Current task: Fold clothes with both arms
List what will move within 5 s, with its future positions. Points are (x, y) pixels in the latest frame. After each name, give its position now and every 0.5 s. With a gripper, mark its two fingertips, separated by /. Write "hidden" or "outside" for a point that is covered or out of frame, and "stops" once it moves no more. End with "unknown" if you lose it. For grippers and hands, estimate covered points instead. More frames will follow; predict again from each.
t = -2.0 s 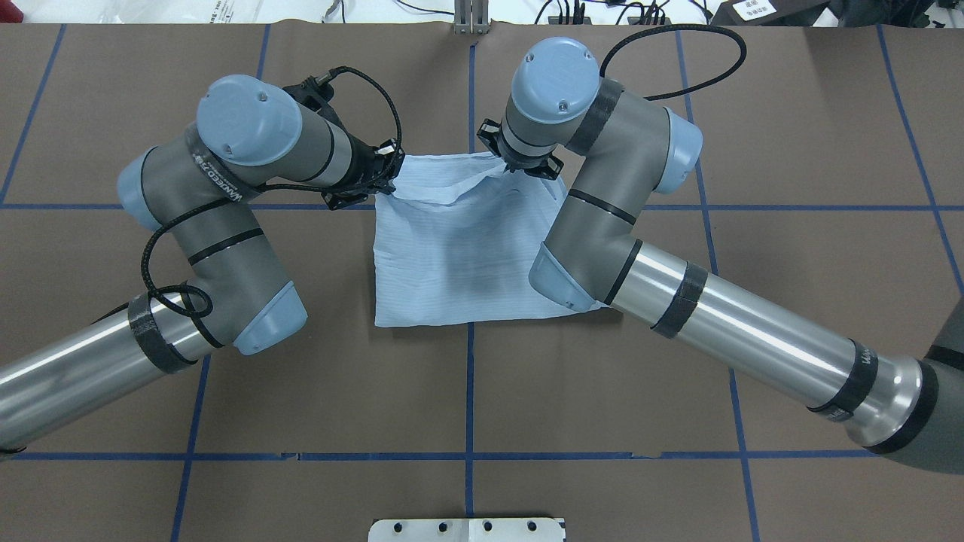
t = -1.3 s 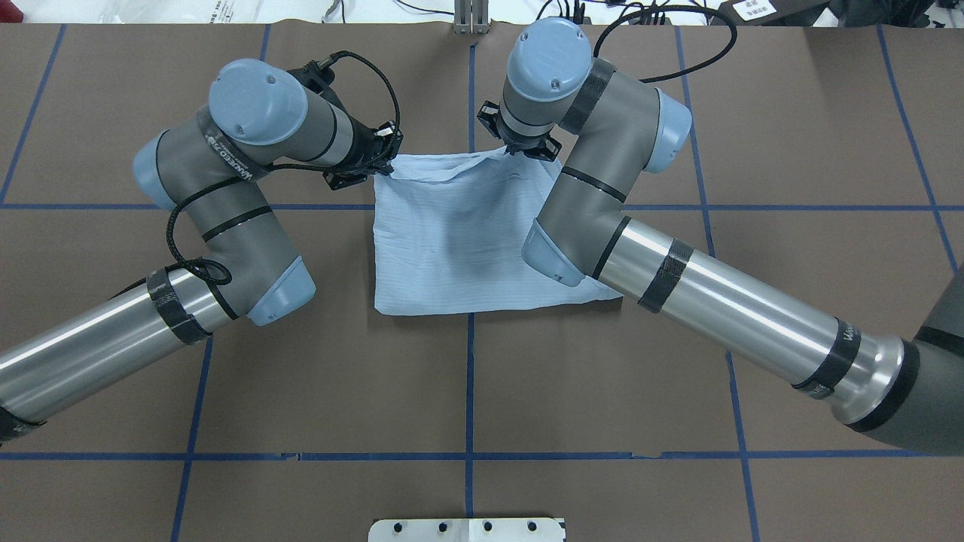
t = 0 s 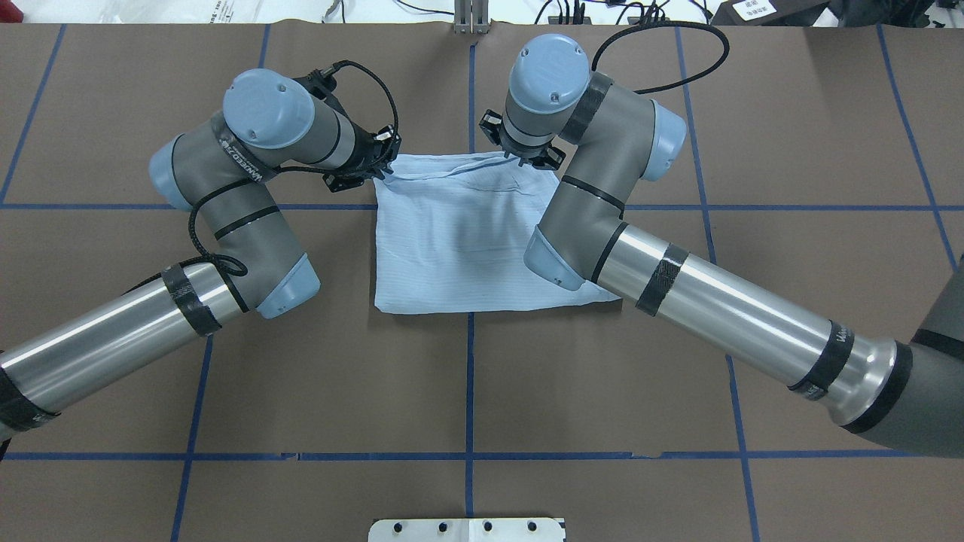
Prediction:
robot's left gripper: (383, 173)/(389, 169) (363, 176)/(396, 151) (321, 155)/(356, 130) (279, 147)/(315, 124) (270, 145)/(306, 122) (270, 146)/(307, 123) (252, 135)/(294, 112) (147, 96)/(199, 82) outside/(31, 80) outside outside
robot's right gripper: (510, 155)/(520, 160) (491, 144)/(533, 168) (465, 169)/(514, 188) (457, 194)/(509, 197) (450, 180)/(500, 178) (466, 151)/(516, 150) (535, 100)/(586, 96) (654, 61)/(710, 55) (806, 69)/(865, 59) (938, 115)/outside outside

